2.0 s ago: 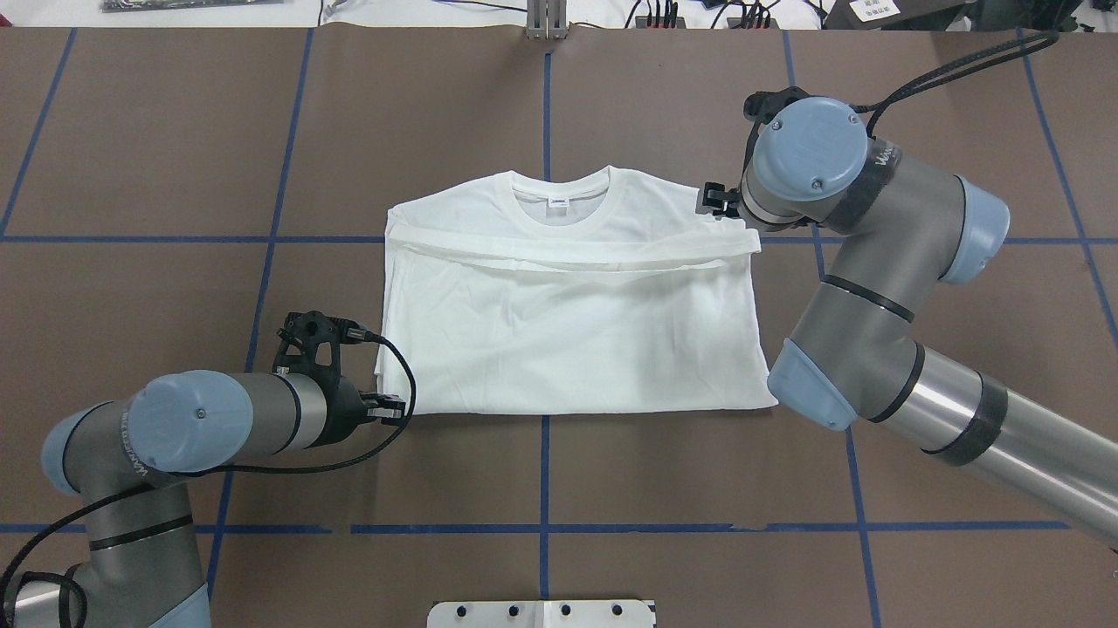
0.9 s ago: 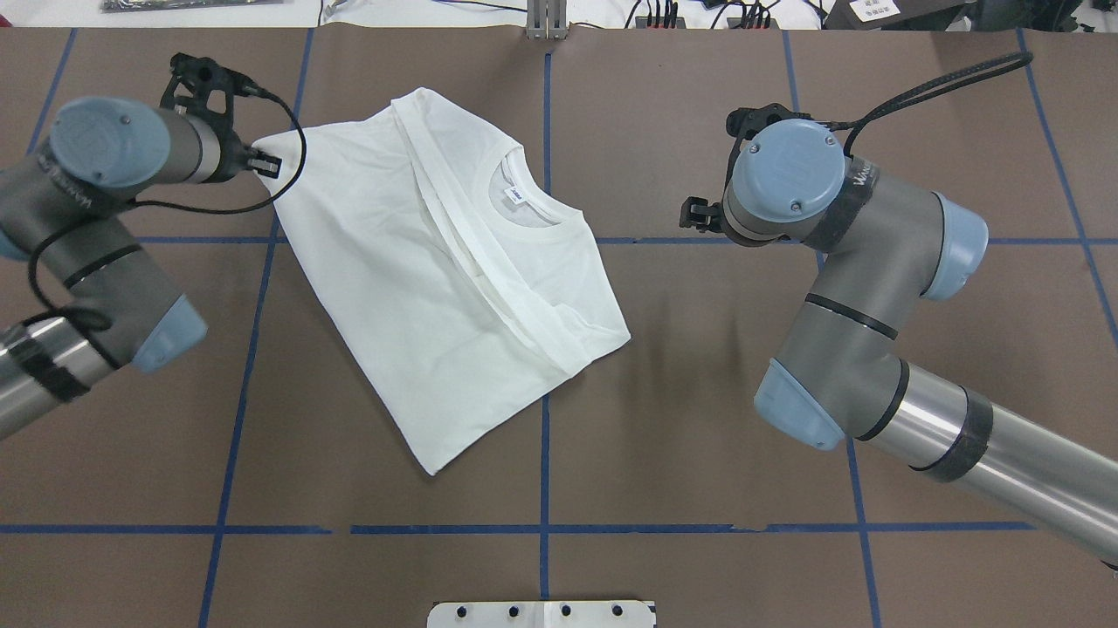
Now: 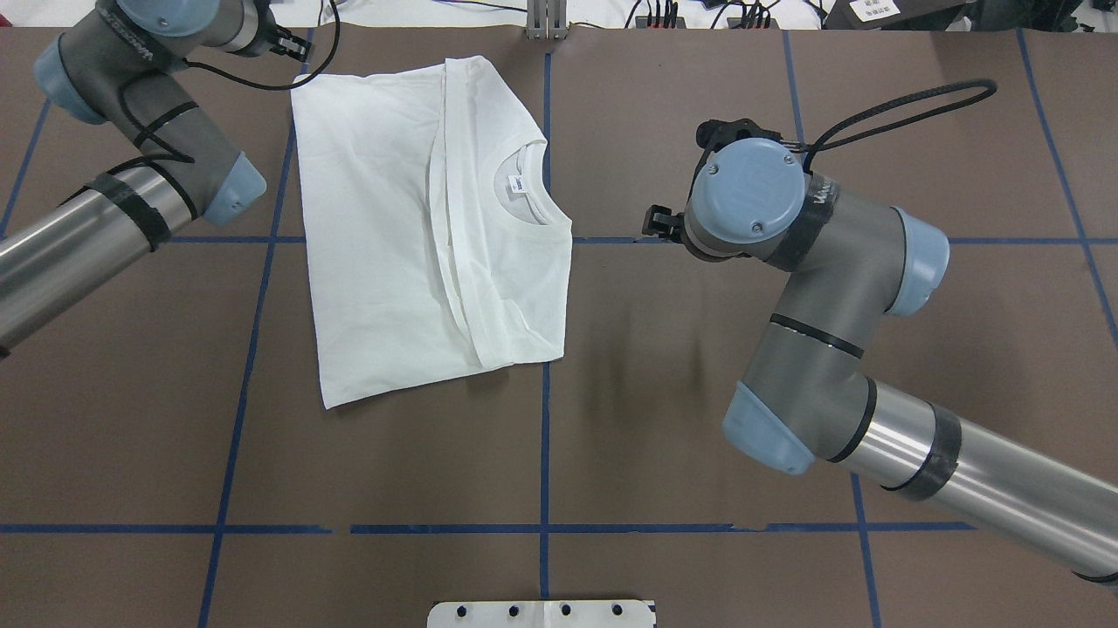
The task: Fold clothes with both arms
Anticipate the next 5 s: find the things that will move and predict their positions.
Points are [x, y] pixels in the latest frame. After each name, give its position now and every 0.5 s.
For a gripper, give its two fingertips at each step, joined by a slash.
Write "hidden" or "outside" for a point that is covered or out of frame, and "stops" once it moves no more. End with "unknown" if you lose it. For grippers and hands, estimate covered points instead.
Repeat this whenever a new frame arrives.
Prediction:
white t-shirt: [425, 230] [425, 230] [425, 230] [425, 230] [425, 230] [425, 230] [426, 232] [433, 237] [483, 288] [516, 326] [521, 333]
robot's left gripper: [266, 36]/[300, 52] [224, 35]/[284, 64] [221, 39]/[281, 68] [217, 44]/[278, 74] [215, 48]/[276, 77] [215, 48]/[276, 78] [217, 49]/[277, 79] [220, 49]/[280, 79] stops
robot's right gripper: [668, 235]/[735, 250] [589, 277]/[646, 312] [537, 292]/[584, 330] [534, 321]/[575, 355] [538, 330]/[571, 357] [541, 335]/[567, 357] [554, 344]/[562, 351] [569, 345]/[573, 347] [628, 394]/[632, 396] [652, 455]/[655, 457] [640, 418]/[682, 439]

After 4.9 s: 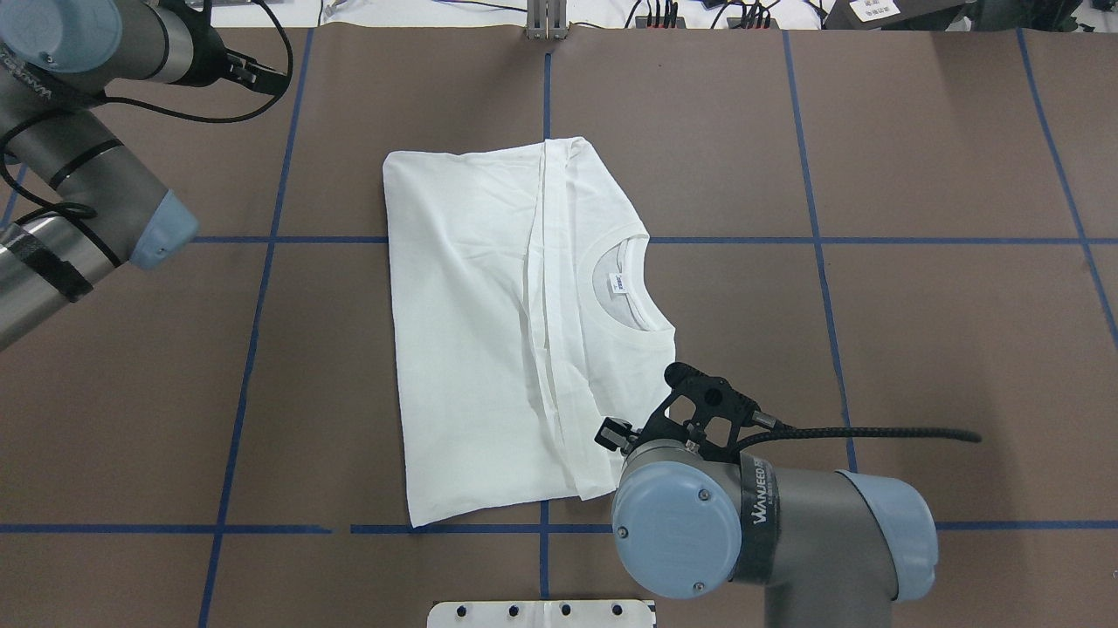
robot's left gripper: [223, 53]/[283, 82] [229, 58]/[287, 87] [227, 60]/[285, 90] [219, 66]/[278, 95] [219, 66]/[277, 95] [217, 68]/[276, 97] [214, 72]/[272, 101] [210, 76]/[270, 103] stops
robot's right gripper: [643, 434]/[676, 453] [619, 331]/[693, 354] [532, 288]/[598, 307] [500, 293]/[542, 304] [515, 306]/[538, 311] [532, 305]/[533, 305] [603, 302]/[603, 302] [630, 296]/[637, 297] [591, 299]/[642, 306] [572, 382]/[641, 393] [611, 417]/[679, 425]

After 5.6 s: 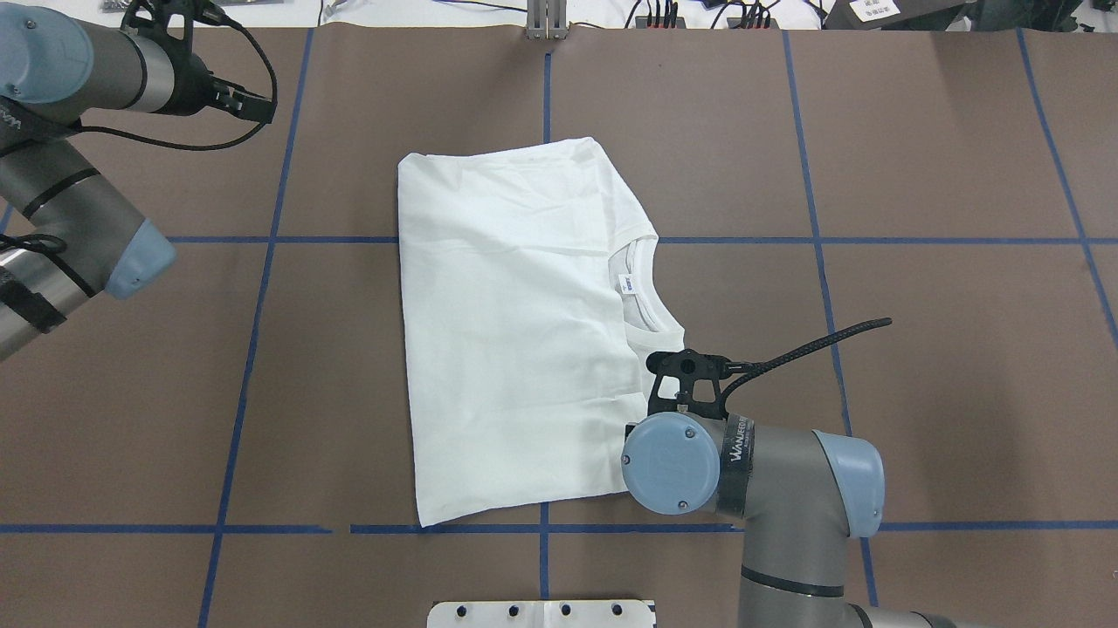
robot's left gripper: [215, 81]/[274, 108] [225, 93]/[284, 117] [267, 207]/[323, 222] [327, 345]/[384, 349] [366, 432]/[429, 431] [389, 473]/[451, 470] [414, 495]/[442, 493] [418, 511]/[447, 510] [429, 516]/[450, 515] [443, 514]/[445, 514] [447, 514]/[448, 514]
robot's right gripper: [658, 433]/[726, 440] [656, 426]/[729, 434] [659, 417]/[731, 425] [681, 410]/[751, 419] [682, 408]/[751, 418] [682, 407]/[752, 417] [683, 407]/[753, 417] [683, 407]/[752, 417] [682, 408]/[752, 418] [680, 406]/[747, 421] [670, 428]/[719, 462]

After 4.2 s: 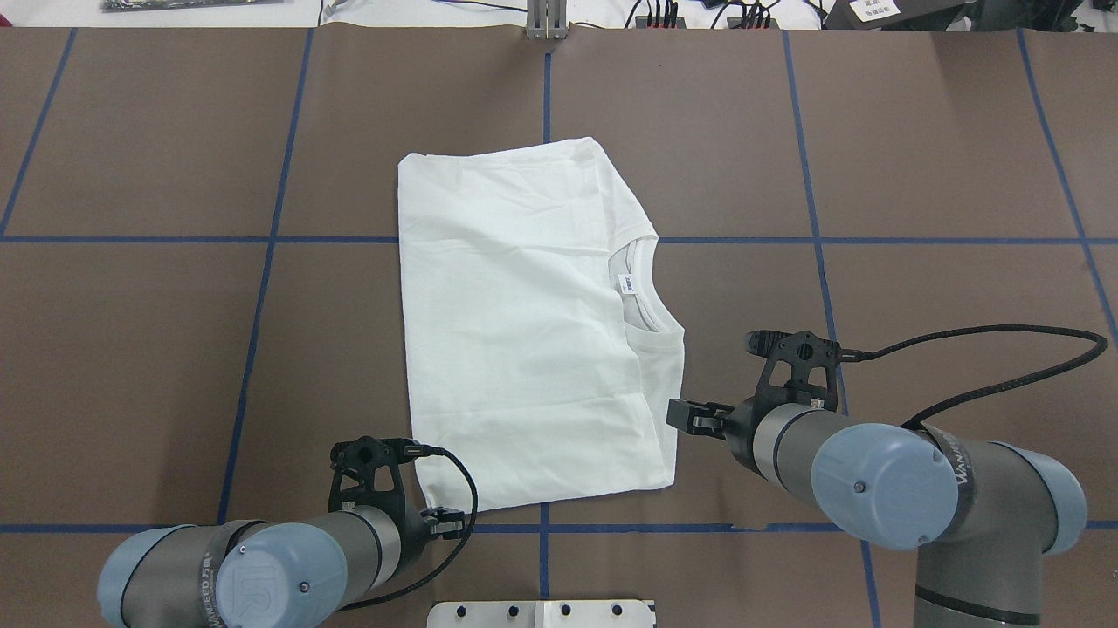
robot's right gripper: [682, 408]/[751, 418] [677, 406]/[742, 430] [658, 440]/[696, 474] [646, 459]/[677, 492] [653, 457]/[690, 493] [654, 456]/[690, 491] [655, 457]/[690, 492] [652, 457]/[685, 490] [650, 457]/[680, 488] [660, 468]/[663, 472] [658, 456]/[660, 458]

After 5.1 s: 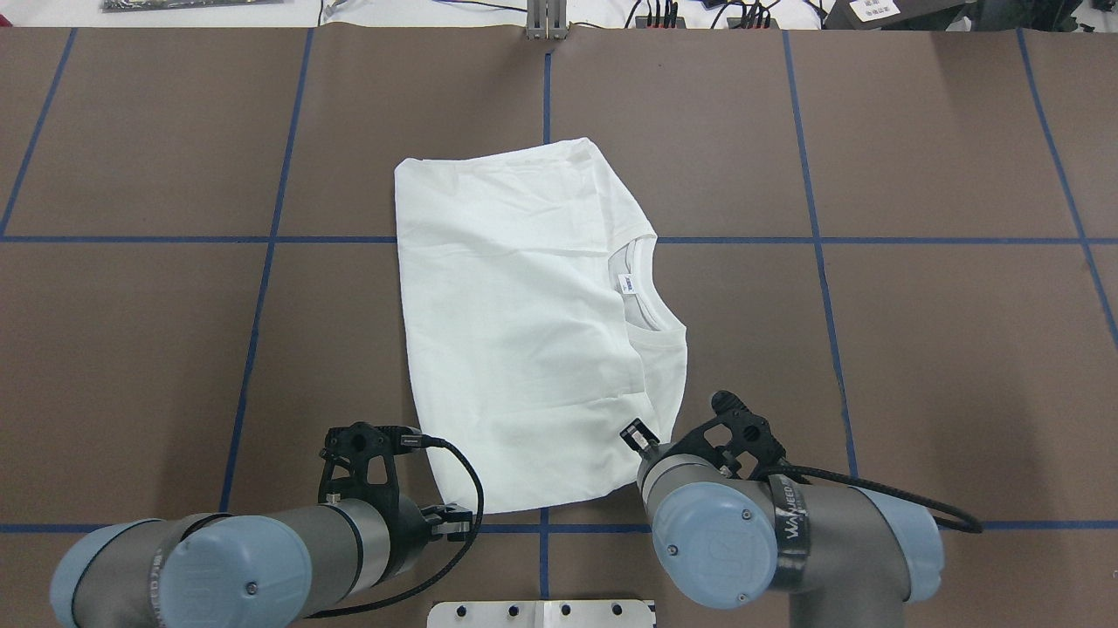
white t-shirt: [531, 335] [551, 373] [554, 382] [554, 357] [559, 339] [553, 320] [550, 308] stops
robot's left gripper: [452, 512]/[454, 512] [423, 513]/[424, 513] [412, 467]/[414, 467] [445, 372]/[447, 372] [444, 264]/[445, 264] [447, 221]/[448, 221] [438, 222]/[439, 222] [431, 216]/[450, 219] [366, 176]/[422, 194] [353, 172]/[410, 191] [350, 174]/[406, 193]
robot's right gripper: [658, 454]/[660, 456] [702, 463]/[704, 467] [700, 451]/[704, 455] [655, 349]/[657, 351] [631, 259]/[633, 262] [614, 221]/[616, 223] [626, 226]/[628, 228] [620, 222]/[632, 231] [564, 214]/[615, 249] [550, 230]/[603, 266] [580, 211]/[626, 252]

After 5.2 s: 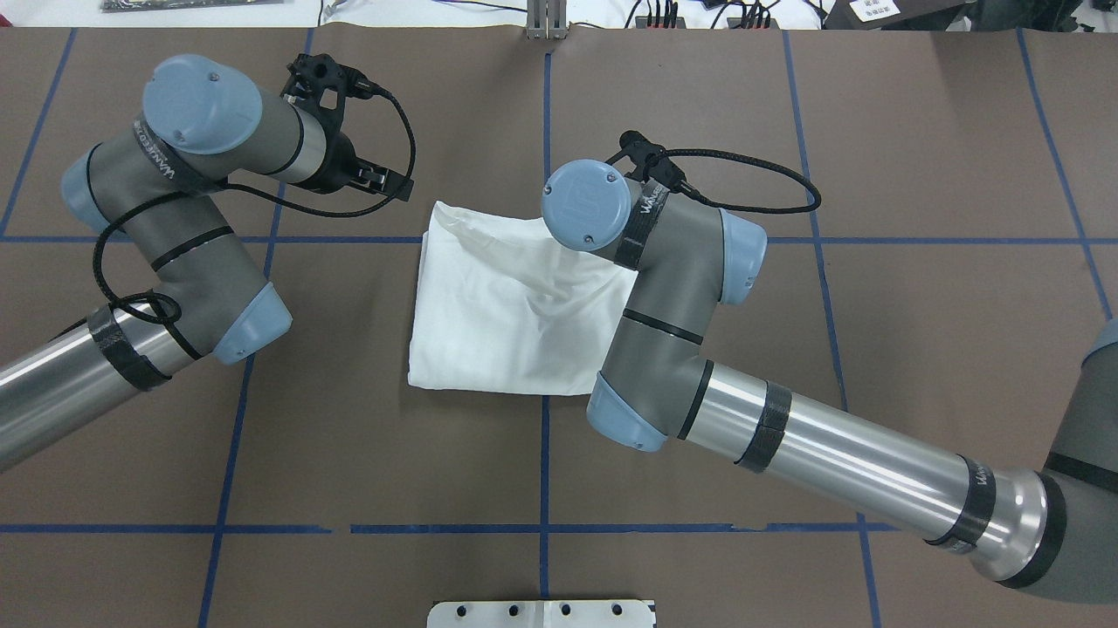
robot's left gripper: [349, 175]/[406, 194] [350, 176]/[406, 195] [351, 174]/[408, 192] [350, 176]/[408, 192] [390, 207]/[449, 218] [460, 256]/[522, 267] [457, 269]/[518, 281] [408, 233]/[468, 245] [345, 191]/[407, 205] [275, 163]/[340, 187] [57, 135]/[124, 176]
robot's right gripper: [587, 212]/[631, 251] [602, 222]/[622, 239] [640, 217]/[641, 217] [625, 199]/[644, 213] [631, 167]/[688, 195] [694, 160]/[760, 182] [705, 164]/[772, 185] [705, 167]/[771, 188] [701, 174]/[767, 195] [756, 162]/[825, 177] [980, 144]/[1054, 144]

